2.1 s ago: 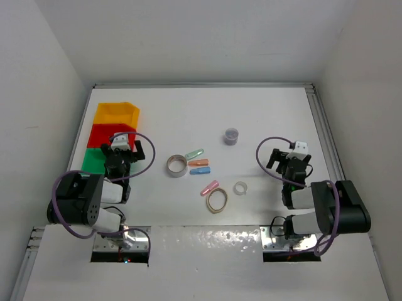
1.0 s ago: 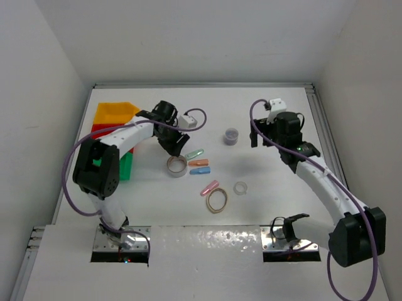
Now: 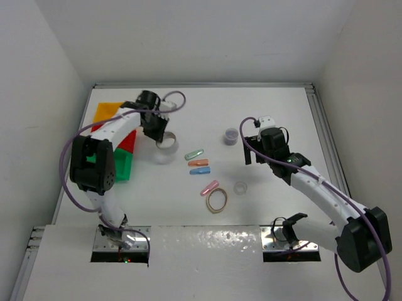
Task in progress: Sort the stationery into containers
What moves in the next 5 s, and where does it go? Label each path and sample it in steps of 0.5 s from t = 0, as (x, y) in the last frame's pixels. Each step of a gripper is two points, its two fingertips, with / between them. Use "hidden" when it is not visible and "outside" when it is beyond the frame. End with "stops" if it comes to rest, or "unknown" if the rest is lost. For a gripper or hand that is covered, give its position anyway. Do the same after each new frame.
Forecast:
wide grey-white tape roll: (167, 142) (113, 118) (111, 129) (108, 130) (108, 131) (109, 140) (107, 140) hidden (107, 140) stops
robot's left gripper: (161, 141)/(161, 142) (104, 121)/(105, 121) (102, 132)/(102, 132) (99, 131)/(100, 131) (100, 133)/(100, 133) (97, 138)/(104, 138) (99, 117)/(107, 117) (187, 135)/(190, 138) (192, 149)/(196, 153) (190, 146)/(194, 150) (190, 145)/(194, 150)
robot's right gripper: (246, 153)/(268, 148) (235, 154)/(255, 148) (233, 155)/(253, 148) (230, 155)/(250, 147) (231, 154)/(252, 147) (231, 154)/(252, 146) (232, 157)/(252, 149) (248, 169)/(256, 168) (246, 186)/(253, 186) (242, 189)/(246, 189) (246, 184)/(246, 184)

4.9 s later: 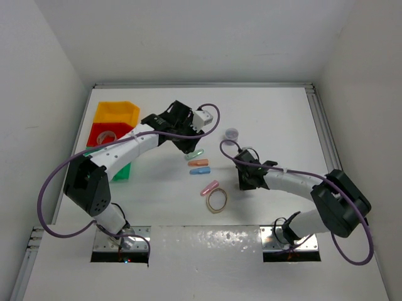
small clear tape roll: (239, 187) (231, 162) (218, 148) (215, 147) (213, 146) (183, 134) (133, 121) (108, 130) (106, 137) stops
robot's left gripper: (190, 146)/(194, 150) (198, 139)/(205, 147) (210, 145)/(214, 151) (212, 144)/(215, 147) (213, 143)/(215, 145) (181, 133)/(183, 134) (126, 121)/(129, 121) (106, 131)/(108, 131) (105, 134)/(108, 133) (101, 127)/(110, 127) (130, 103)/(137, 104)
robot's right gripper: (243, 186)/(243, 186) (236, 160)/(236, 160) (222, 145)/(222, 145) (220, 146)/(220, 146) (219, 146)/(219, 146) (209, 147)/(227, 146) (208, 150)/(227, 145) (206, 156)/(224, 149) (207, 156)/(225, 150) (209, 155)/(228, 149) (224, 190)/(235, 183)

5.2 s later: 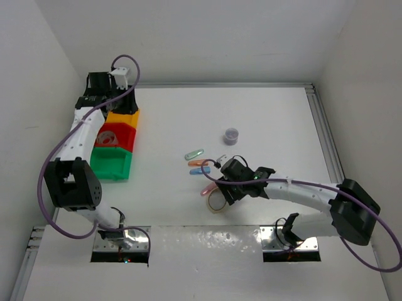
thin beige tape ring: (217, 200) (221, 203) (214, 170) (185, 133) (180, 133) (172, 135) (132, 127) (113, 120) (108, 127) (107, 133) (110, 136)
robot's left gripper: (130, 107)/(137, 108) (135, 113)/(143, 114) (141, 114)/(149, 115) (166, 123)/(174, 126) (170, 128)/(179, 131) (172, 133)/(173, 133) (124, 128)/(124, 128) (107, 114)/(107, 114) (105, 119)/(105, 120) (106, 127)/(106, 128) (101, 119)/(108, 130)
robot's right gripper: (227, 199)/(237, 191) (226, 196)/(228, 194) (225, 168)/(225, 168) (196, 124)/(196, 124) (192, 128)/(192, 128) (186, 133)/(191, 133) (189, 138)/(206, 135) (196, 144)/(213, 139) (198, 147)/(214, 142) (199, 149)/(216, 143) (201, 150)/(219, 145)

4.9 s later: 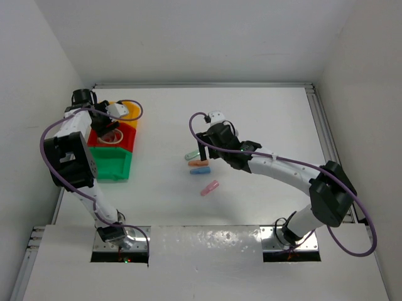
green highlighter: (194, 154) (194, 154) (194, 154) (194, 154) (194, 154) (191, 153) (175, 141) (125, 98) hidden hidden (122, 115)
robot's left gripper: (102, 120)/(108, 131) (104, 105)/(114, 116) (177, 121)/(183, 130) (191, 141)/(197, 150) (195, 144)/(201, 153) (194, 149)/(197, 155) (185, 140)/(187, 142) (127, 86)/(130, 88) (120, 101)/(122, 103) (118, 104)/(120, 109) (121, 98)/(125, 107)
robot's right gripper: (201, 150)/(218, 144) (216, 150)/(234, 147) (236, 152)/(254, 153) (246, 163)/(264, 166) (248, 164)/(266, 166) (249, 164)/(267, 167) (248, 159)/(266, 162) (240, 144)/(258, 146) (243, 152)/(261, 153) (243, 155)/(261, 157) (244, 155)/(262, 157)

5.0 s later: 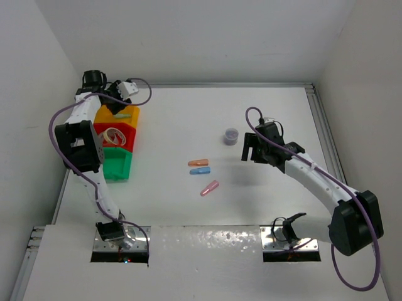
orange highlighter: (199, 162) (199, 162) (199, 162) (199, 162) (192, 151) (141, 106) (120, 106) (110, 115) (114, 121) hidden (114, 121)
robot's left gripper: (121, 98)/(125, 107) (183, 141)/(185, 150) (195, 154)/(197, 164) (196, 157)/(198, 164) (194, 155)/(195, 158) (145, 108)/(148, 108) (119, 107)/(121, 104) (112, 115)/(113, 112) (111, 109)/(113, 104) (158, 91)/(165, 95) (196, 159)/(197, 171)
robot's right gripper: (244, 155)/(262, 157) (245, 162)/(263, 165) (251, 171)/(269, 174) (254, 171)/(272, 174) (256, 170)/(274, 173) (254, 168)/(272, 171) (251, 163)/(269, 166) (250, 160)/(268, 164) (249, 159)/(267, 162) (249, 165)/(268, 167) (253, 173)/(272, 174)

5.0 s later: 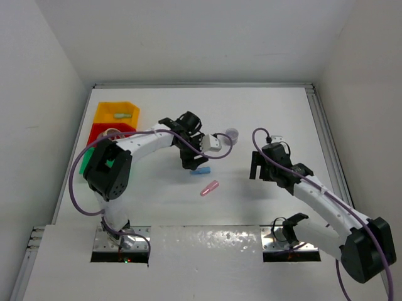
blue highlighter: (200, 171) hidden hidden (162, 116) (117, 112) (117, 116) (124, 121) stops
pink highlighter: (210, 188) (210, 188) (210, 188) (210, 188) (210, 188) (210, 188) (210, 188) (210, 188) (209, 187) (202, 179) (188, 164)
robot's left gripper: (195, 157)/(196, 169) (201, 169)/(203, 177) (200, 172)/(201, 175) (149, 102)/(152, 102) (119, 114)/(121, 111) (112, 114)/(116, 108) (123, 93)/(126, 92) (197, 157)/(204, 169) (204, 179)/(210, 193) (212, 182)/(212, 183) (174, 127)/(176, 127)
robot's right gripper: (252, 172)/(272, 173) (256, 177)/(275, 179) (258, 179)/(277, 182) (257, 179)/(276, 182) (253, 176)/(272, 179) (251, 171)/(270, 173) (250, 170)/(269, 172) (251, 170)/(271, 172) (257, 177)/(277, 179) (261, 177)/(281, 180) (255, 167)/(276, 168)

